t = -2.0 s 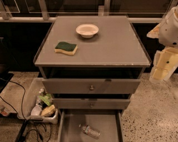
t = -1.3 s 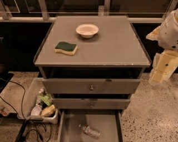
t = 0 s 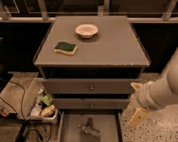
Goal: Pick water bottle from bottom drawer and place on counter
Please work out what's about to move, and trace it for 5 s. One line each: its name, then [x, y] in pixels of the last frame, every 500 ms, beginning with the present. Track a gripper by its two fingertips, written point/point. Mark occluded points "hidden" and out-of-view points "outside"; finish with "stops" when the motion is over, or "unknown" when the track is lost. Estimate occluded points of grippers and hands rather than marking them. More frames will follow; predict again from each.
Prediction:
robot gripper: [131, 84]/[129, 126] [126, 95]/[122, 133] [122, 97]/[118, 133] [118, 101]/[112, 134] [114, 106]/[107, 138] [111, 110]/[103, 141] [111, 116]/[100, 141] [110, 115]/[100, 141] [108, 114]/[98, 141] [104, 115]/[95, 141] [98, 118]/[92, 141]

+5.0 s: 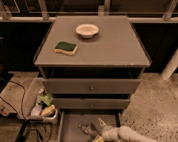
robot gripper: [98, 118]/[92, 141] [96, 121]/[92, 141] [96, 122]/[91, 141] [96, 122]/[91, 141] [95, 121]/[91, 141] [96, 120]/[91, 141] [97, 120]/[91, 141] [97, 121]/[92, 140] [95, 125]/[92, 136] stops

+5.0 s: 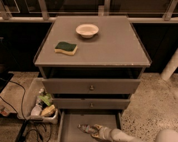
clear plastic water bottle: [89, 129] [90, 130] [92, 131] [97, 124] [102, 117] [106, 111] [106, 110] [106, 112] [106, 114] [106, 107] [105, 101]
robot gripper: [94, 125]/[92, 135] [95, 126]/[92, 136] [98, 127]/[95, 136] [103, 120]/[100, 130] [108, 114]/[106, 124] [112, 109]/[109, 119] [112, 107]/[110, 117] [112, 108]/[110, 119] [113, 110]/[110, 122] [113, 103]/[110, 115] [113, 96]/[110, 109]

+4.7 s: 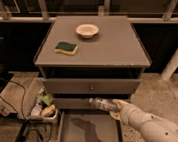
clear plastic water bottle: [106, 105] [105, 98] [105, 92] [106, 84] [111, 71] [117, 54] [119, 56] [121, 53] [127, 33] [124, 25] [120, 25]
robot gripper: [113, 100]/[110, 113] [112, 94]/[110, 107] [112, 87]/[109, 101] [114, 78]/[110, 92] [118, 65]/[113, 80] [125, 49]/[119, 65] [127, 51]/[121, 66] [129, 49]/[122, 64] [137, 31]/[129, 45] [133, 22]/[126, 35] [128, 22]/[122, 35]

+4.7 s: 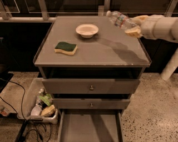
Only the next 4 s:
clear plastic water bottle: [123, 22] [118, 27] [113, 32] [110, 37] [109, 39] [109, 41] [108, 42] [108, 42] [117, 37]
robot gripper: [131, 19]/[125, 32] [126, 24]/[121, 37] [121, 29]/[116, 41] [118, 33]/[113, 45] [117, 35]/[113, 47] [117, 37]/[112, 48] [117, 38]/[112, 49] [117, 37]/[111, 50] [125, 28]/[111, 59]

